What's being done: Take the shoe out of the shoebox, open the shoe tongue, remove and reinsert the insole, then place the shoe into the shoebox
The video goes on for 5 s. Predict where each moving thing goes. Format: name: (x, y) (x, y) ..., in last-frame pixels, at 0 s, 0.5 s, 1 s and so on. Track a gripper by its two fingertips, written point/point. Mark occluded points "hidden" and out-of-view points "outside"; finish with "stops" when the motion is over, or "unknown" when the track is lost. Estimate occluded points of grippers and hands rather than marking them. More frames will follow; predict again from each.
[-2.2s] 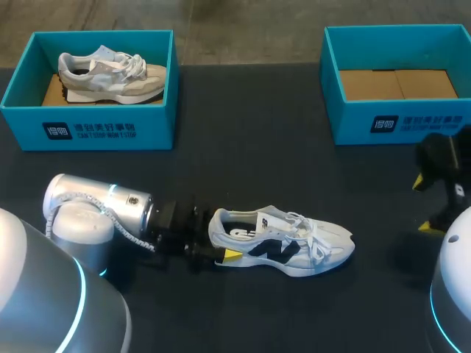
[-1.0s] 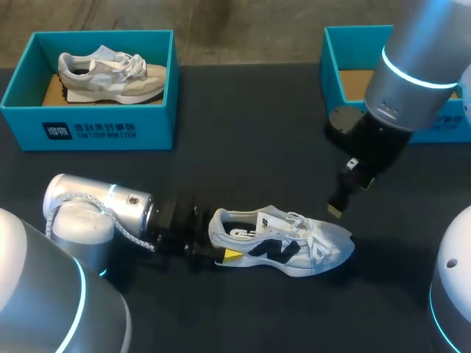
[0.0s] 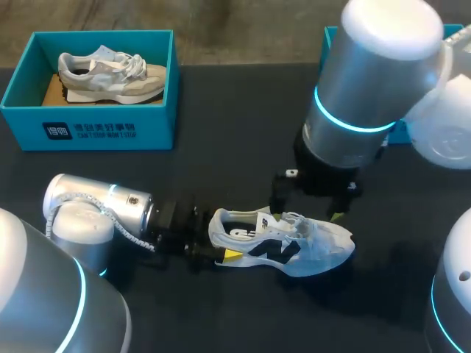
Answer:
robot's right gripper: (279, 218)/(325, 217) (263, 220)/(309, 217) (249, 221)/(295, 221) (245, 217)/(289, 215) (245, 225)/(287, 221) (254, 228)/(294, 221) (259, 229)/(299, 222) (273, 228)/(316, 225) (271, 227)/(311, 227) (283, 232)/(301, 232) (294, 230)/(296, 230)

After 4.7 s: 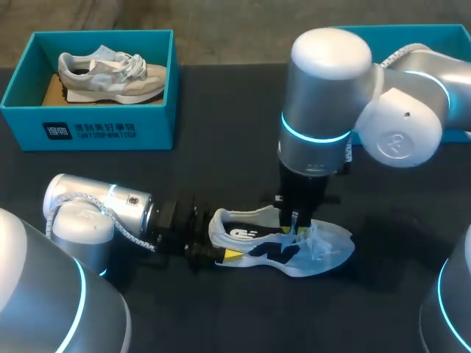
robot's right gripper: (287, 232)/(295, 233) (303, 227)/(304, 227) (327, 229)/(328, 229) (333, 234)/(338, 234) (314, 228)/(342, 223) (296, 229)/(312, 211) (286, 223)/(286, 223) (279, 227)/(279, 227) (263, 222)/(263, 222) (249, 226)/(249, 226) (253, 233)/(253, 233)

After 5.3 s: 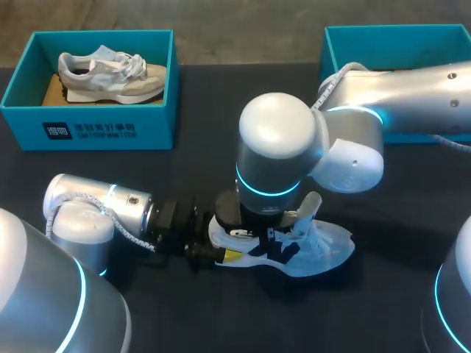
robot's right gripper: (257, 236)/(257, 236) (270, 237)/(270, 237) (277, 236)/(277, 230) (280, 242)/(280, 231) (278, 245)/(279, 235) (276, 251)/(276, 249) (276, 251)/(276, 250) (278, 244)/(278, 242) (284, 239)/(284, 237) (287, 240)/(287, 238) (284, 242)/(283, 229)

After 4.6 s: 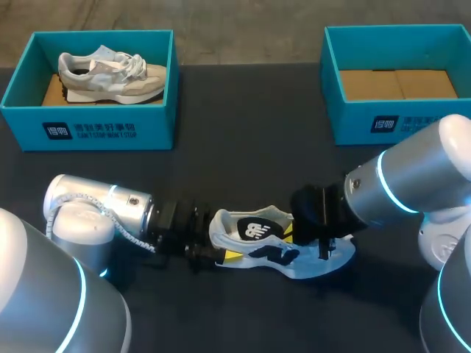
robot's right gripper: (287, 240)/(287, 239) (282, 240)/(282, 227) (275, 232)/(276, 220) (274, 235)/(276, 224) (272, 234)/(274, 223) (273, 236)/(275, 222) (272, 237)/(274, 226) (273, 241)/(274, 228) (279, 239)/(279, 233) (278, 238)/(279, 237) (288, 236)/(288, 236)

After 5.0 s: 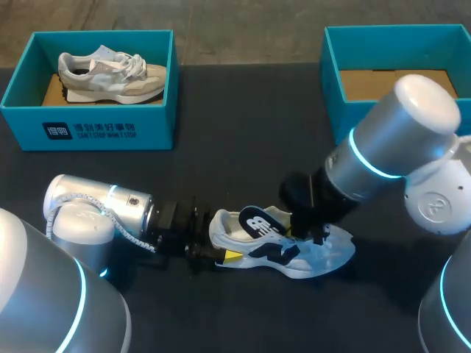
robot's right gripper: (288, 236)/(288, 236) (287, 238)/(286, 228) (279, 234)/(278, 219) (275, 225)/(273, 210) (263, 224)/(262, 209) (256, 227)/(256, 211) (254, 223)/(253, 208) (251, 225)/(250, 213) (253, 226)/(252, 215) (252, 218)/(250, 209) (250, 220)/(249, 214)

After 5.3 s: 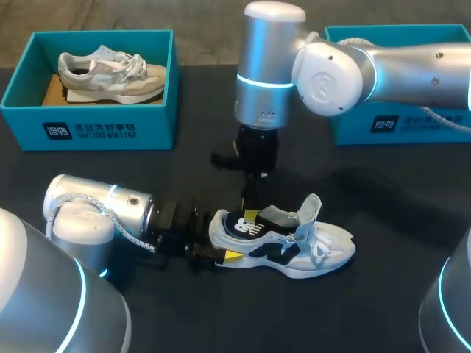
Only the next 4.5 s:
black insole with white logo: (282, 239) (282, 239) (281, 240) (282, 239) (281, 238) (278, 236) (274, 234) (271, 234) (266, 232) (266, 232)
robot's right gripper: (249, 220)/(248, 214) (248, 221)/(247, 216) (246, 222)/(244, 218) (245, 224)/(244, 218) (246, 221)/(245, 220) (239, 216)/(239, 216) (233, 213)/(233, 212) (230, 215)/(229, 214) (230, 220)/(221, 210) (247, 219)/(240, 209)

